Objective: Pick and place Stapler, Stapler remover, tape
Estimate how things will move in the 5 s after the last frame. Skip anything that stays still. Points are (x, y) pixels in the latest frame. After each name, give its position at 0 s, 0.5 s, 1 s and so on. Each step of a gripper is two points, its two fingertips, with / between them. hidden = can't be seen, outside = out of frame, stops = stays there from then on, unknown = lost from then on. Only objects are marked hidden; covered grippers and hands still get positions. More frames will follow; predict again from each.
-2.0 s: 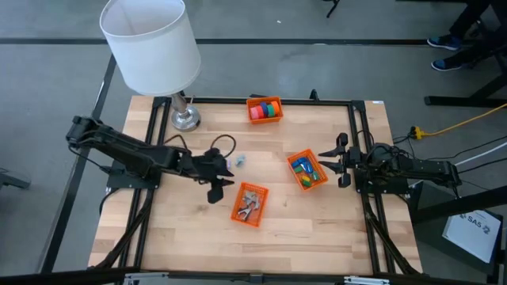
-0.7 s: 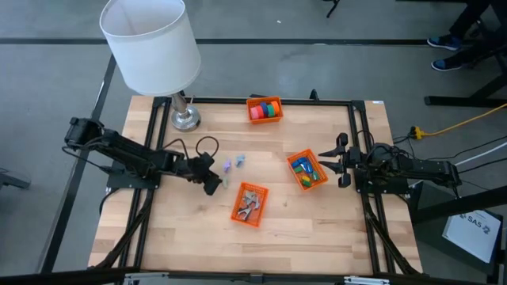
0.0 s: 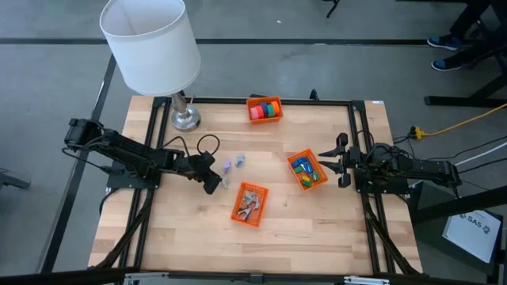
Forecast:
pale green staple remover: (225, 182) (224, 182) (227, 181) (239, 175) (250, 178) (251, 190) (252, 201) (253, 206) stops
robot's left gripper: (220, 178)/(222, 180) (221, 180)/(221, 180) (225, 179)/(225, 179) (236, 177)/(236, 177) (246, 179)/(246, 179) (253, 192)/(253, 192) (249, 203)/(249, 204) (247, 196)/(247, 199) (233, 174)/(233, 179) (219, 161)/(219, 165) (222, 157)/(221, 161)

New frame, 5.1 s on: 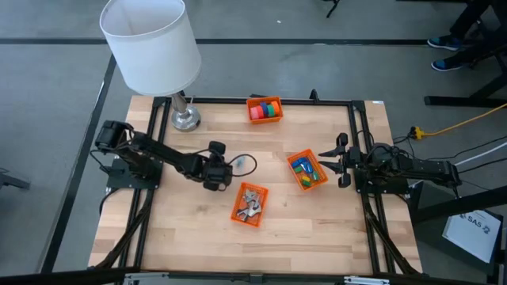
purple staple remover: hidden (228, 165) (228, 165) (234, 163) (247, 172) (248, 196) (245, 201) stops
robot's left gripper: (224, 160)/(223, 163) (228, 165)/(227, 168) (227, 166)/(227, 168) (229, 161)/(229, 162) (245, 168)/(245, 168) (244, 195)/(244, 195) (242, 196)/(242, 197) (242, 194)/(241, 198) (235, 166)/(236, 171) (235, 158)/(235, 162) (236, 152)/(235, 157)

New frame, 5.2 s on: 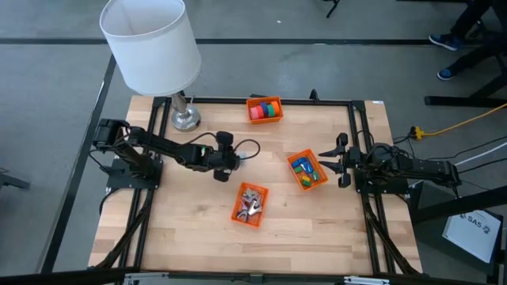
light blue staple remover: (240, 160) (241, 160) (241, 160) (242, 162) (243, 162) (250, 163) (258, 173) (253, 184) (249, 191) stops
robot's left gripper: (235, 151)/(235, 155) (239, 155)/(237, 161) (236, 152)/(234, 156) (242, 156)/(240, 160) (243, 160)/(242, 162) (247, 159)/(247, 159) (255, 168)/(255, 169) (248, 187)/(248, 187) (249, 183)/(248, 185) (250, 181)/(249, 184) (242, 183)/(241, 186)

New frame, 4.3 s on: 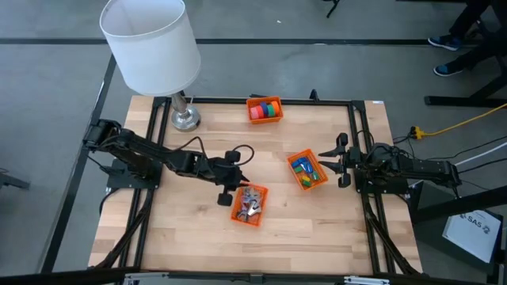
robot's left gripper: (249, 181)/(249, 185) (249, 184)/(248, 187) (238, 167)/(237, 170) (220, 146)/(220, 149) (205, 143)/(205, 145) (201, 140)/(201, 143) (200, 137)/(201, 139) (202, 142)/(203, 145) (204, 151)/(205, 154) stops

